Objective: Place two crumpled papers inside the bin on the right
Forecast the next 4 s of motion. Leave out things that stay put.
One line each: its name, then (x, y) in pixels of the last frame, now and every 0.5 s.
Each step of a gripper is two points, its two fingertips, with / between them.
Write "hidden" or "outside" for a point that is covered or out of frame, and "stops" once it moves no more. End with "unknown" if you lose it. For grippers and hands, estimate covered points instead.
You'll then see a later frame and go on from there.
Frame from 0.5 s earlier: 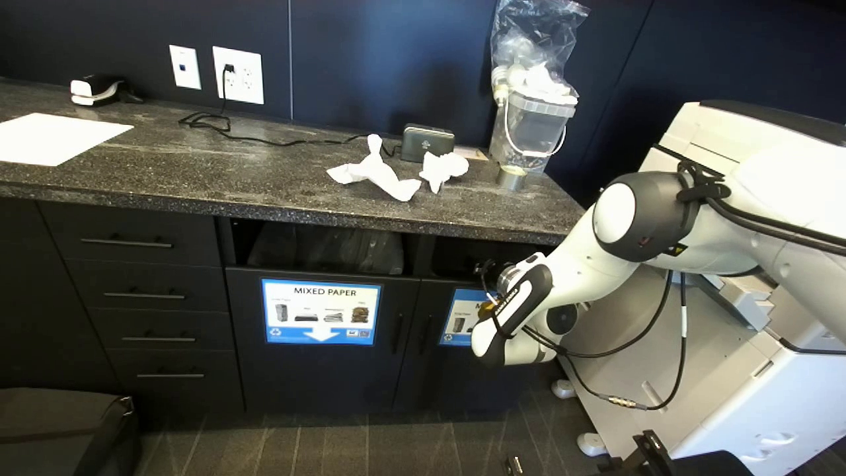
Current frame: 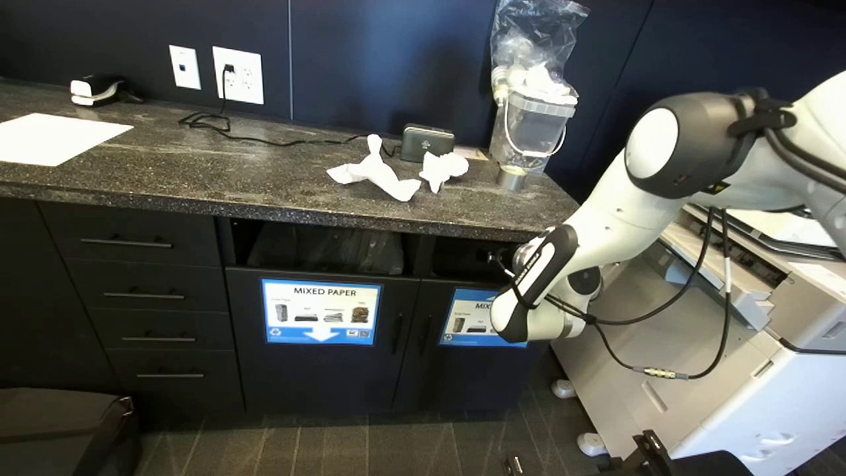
gripper: (508, 255)/(480, 253) (522, 261)/(490, 263) (548, 245)/(516, 255) (588, 198)/(561, 204) (671, 161)/(649, 156) (708, 164)/(684, 154) (716, 196)/(688, 192) (707, 221)/(677, 228) (698, 227)/(664, 237)

